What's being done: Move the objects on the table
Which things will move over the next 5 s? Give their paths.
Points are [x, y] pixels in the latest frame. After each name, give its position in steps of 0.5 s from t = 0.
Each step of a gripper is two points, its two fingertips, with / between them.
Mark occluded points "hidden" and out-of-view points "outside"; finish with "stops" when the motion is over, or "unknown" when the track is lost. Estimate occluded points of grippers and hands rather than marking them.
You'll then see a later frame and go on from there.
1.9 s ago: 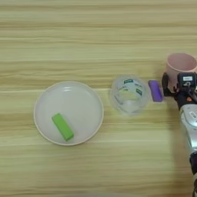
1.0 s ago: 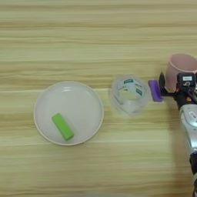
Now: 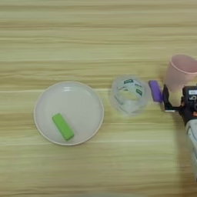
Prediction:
round beige plate: [69, 113] [69, 113] [69, 113] [69, 113] [69, 113] [69, 113] [74, 106] [78, 98] [85, 85] [86, 82] [86, 82]
green block: [63, 127] [63, 127] [63, 127] [63, 127] [63, 127] [63, 127] [67, 118] [71, 109] [77, 94] [78, 90] [74, 91]
clear tape roll: [130, 95] [130, 95] [130, 95] [130, 95] [130, 95] [130, 95] [130, 95] [130, 95] [135, 88] [136, 87] [136, 87]
black robot gripper: [165, 84]/[195, 83] [173, 90]/[195, 85] [165, 82]/[190, 71] [127, 81]/[155, 62] [92, 95]/[116, 76] [57, 109]/[77, 90] [64, 100]/[85, 83] [71, 91]/[93, 76] [79, 77]/[100, 64] [79, 75]/[100, 62] [73, 75]/[96, 63]

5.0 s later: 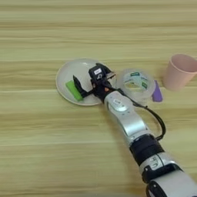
round beige plate: [86, 82] [85, 82] [86, 82] [87, 82] [90, 82] [91, 82] [88, 84] stops
green block: [74, 91] [75, 91] [75, 90] [77, 90] [80, 87] [83, 86] [88, 80] [102, 78] [119, 95] [126, 107] [130, 116]
clear tape roll: [136, 87] [136, 87] [136, 87] [138, 87] [140, 88] stops
black robot gripper: [73, 75]/[96, 63] [71, 85]/[94, 71] [69, 90]/[92, 76] [70, 89]/[88, 77] [73, 87]/[84, 80] [77, 86]/[85, 80] [81, 79]/[90, 74] [96, 77]/[105, 72] [111, 94]/[121, 88] [118, 105]/[127, 99] [122, 115]/[130, 109]

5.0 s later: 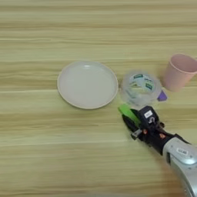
clear tape roll: [142, 88] [142, 88] [142, 88] [142, 88] [142, 88] [142, 88] [142, 89] [142, 90] [143, 91] [141, 86] [139, 77]
black robot gripper: [122, 115]/[130, 109] [117, 115]/[133, 105] [98, 116]/[121, 94] [106, 108]/[128, 88] [113, 100]/[136, 82] [121, 92]/[143, 76] [119, 98]/[140, 81] [121, 95]/[135, 84] [122, 93]/[131, 85] [120, 86]/[129, 79] [118, 76]/[128, 70]

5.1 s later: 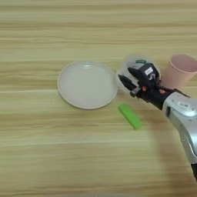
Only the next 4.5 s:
round beige plate: [88, 85] [87, 85] [86, 86] [86, 87] [86, 87] [86, 87] [86, 87] [87, 85] [90, 82] [94, 79]
clear tape roll: [139, 75] [123, 78] [108, 80] [93, 83] [92, 82] [92, 82] [92, 82] [93, 81] [96, 77] [98, 73]
black robot gripper: [118, 74]/[127, 68] [103, 78]/[112, 71] [88, 82]/[97, 73] [73, 87]/[82, 76] [71, 75]/[90, 58] [70, 69]/[93, 49] [61, 75]/[84, 53] [48, 90]/[70, 68] [54, 96]/[75, 77] [59, 102]/[79, 87]

